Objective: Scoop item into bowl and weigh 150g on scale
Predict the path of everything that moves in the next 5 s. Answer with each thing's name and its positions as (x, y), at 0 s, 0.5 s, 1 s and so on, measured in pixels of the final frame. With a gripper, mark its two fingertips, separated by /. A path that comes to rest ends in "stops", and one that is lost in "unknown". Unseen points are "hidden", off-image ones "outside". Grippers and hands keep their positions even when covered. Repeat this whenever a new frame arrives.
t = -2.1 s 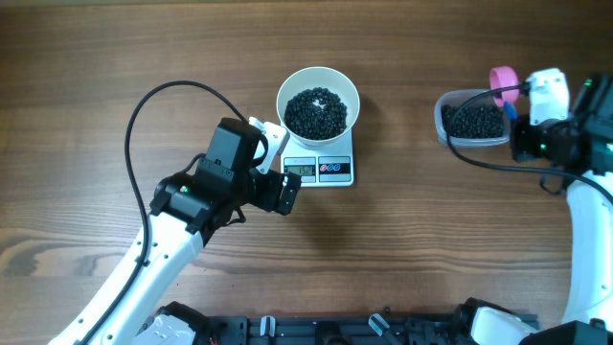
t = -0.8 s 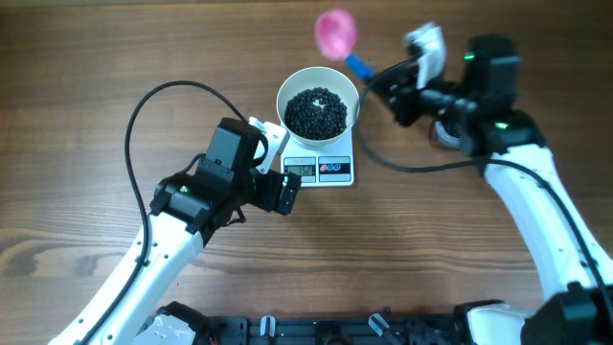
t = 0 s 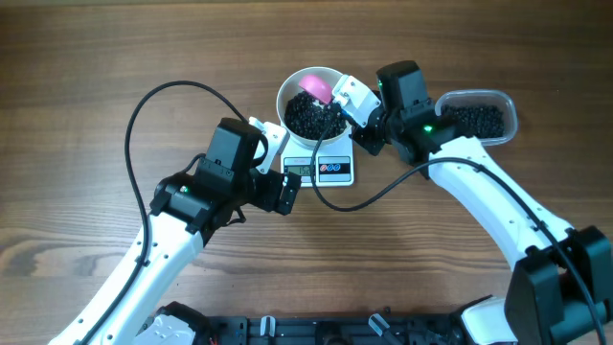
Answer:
pink scoop with blue handle: (322, 94) (323, 99) (322, 103) (318, 105) (319, 104) (324, 98) (328, 92) (328, 85) (341, 73) (353, 63) (353, 63)
robot's right gripper: (351, 117)/(353, 114) (351, 122)/(353, 119) (349, 125)/(351, 122) (342, 129)/(344, 127) (342, 128)/(345, 127) (352, 121)/(355, 119) (359, 116)/(361, 115) (358, 112)/(359, 111) (382, 96)/(383, 95) stops

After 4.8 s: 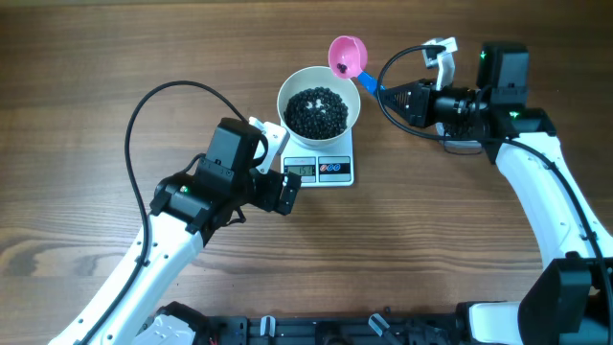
pink scoop with blue handle: (353, 63) (353, 63) (397, 52) (448, 61) (489, 96) (505, 106) (495, 100) (489, 99) (479, 84) (469, 69) (435, 23)
robot's right gripper: (382, 96)/(384, 95) (382, 96)/(384, 95) (409, 88)/(410, 88) (481, 91)/(482, 92) (502, 130)/(505, 131) (513, 134)/(517, 134) (508, 132)/(512, 131) (492, 127)/(496, 127) (483, 121)/(486, 120) (479, 109)/(482, 108) (450, 56)/(452, 56)

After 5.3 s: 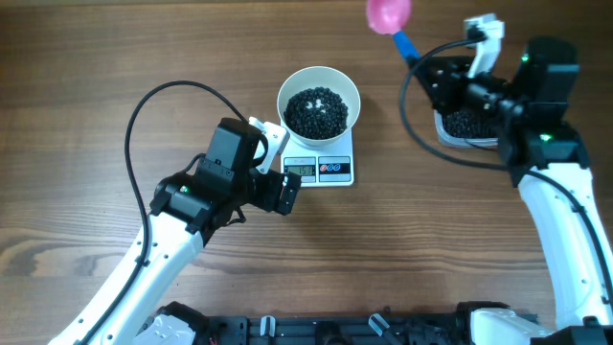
pink scoop with blue handle: (394, 21) (337, 42) (313, 62) (319, 77) (311, 88) (315, 89) (317, 93) (322, 96) (324, 98) (324, 99) (324, 86)
robot's right gripper: (408, 65)/(411, 64) (361, 83)/(364, 81) (341, 96)/(343, 95) (346, 106)/(348, 104) (337, 115)/(339, 113) (342, 115)/(344, 113) (342, 119)/(345, 117) (347, 121)/(349, 119) (347, 121)/(349, 119) (347, 122)/(349, 120) (348, 114)/(351, 111)

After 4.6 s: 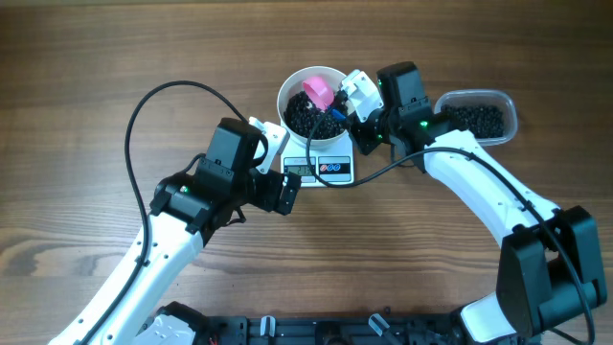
pink scoop with blue handle: (324, 99) (324, 82) (328, 61) (387, 68) (446, 74) (491, 84) (482, 104) (473, 125) stops
robot's right gripper: (347, 122)/(349, 120) (349, 110)/(352, 108) (355, 98)/(358, 96) (355, 92)/(357, 90) (457, 69)/(461, 68) (498, 120)/(501, 120) (487, 137)/(490, 138) (472, 141)/(495, 147) (462, 138)/(505, 150) (463, 133)/(506, 146) (465, 125)/(509, 137)

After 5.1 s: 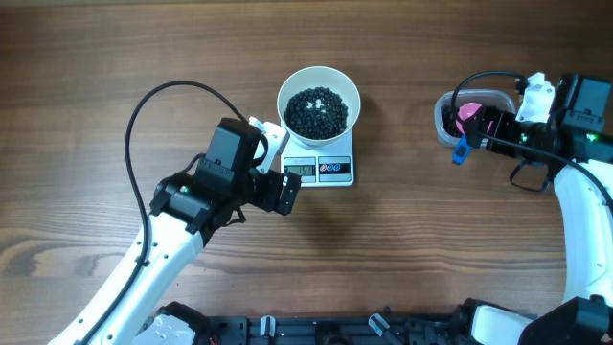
robot's right gripper: (465, 125)/(509, 137) (466, 122)/(508, 138) (467, 119)/(508, 138) (467, 119)/(508, 137) (470, 112)/(511, 131) (471, 110)/(510, 132) (471, 110)/(510, 132) (471, 110)/(510, 132) (471, 110)/(509, 132) (479, 100)/(503, 139) (461, 142)/(498, 170)

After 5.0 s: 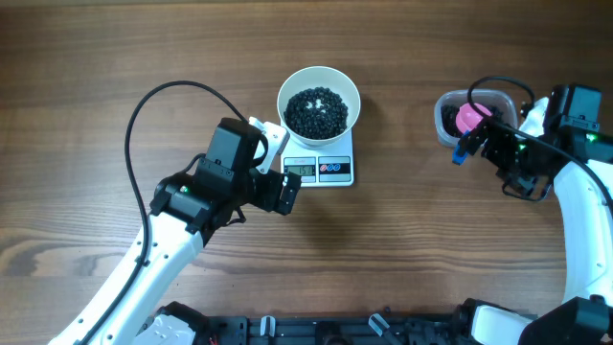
pink scoop with blue handle: (470, 127) (470, 127) (470, 127) (470, 127) (470, 127) (470, 127) (470, 128) (469, 130) (471, 128) (475, 118) (474, 114)
robot's right gripper: (461, 142)/(498, 170) (459, 142)/(488, 165) (459, 148)/(488, 171) (460, 149)/(488, 171) (456, 146)/(482, 168) (449, 142)/(466, 161) (449, 150)/(455, 158) (449, 157)/(452, 161) (451, 154)/(454, 157) (454, 149)/(458, 152) (450, 142)/(453, 145)

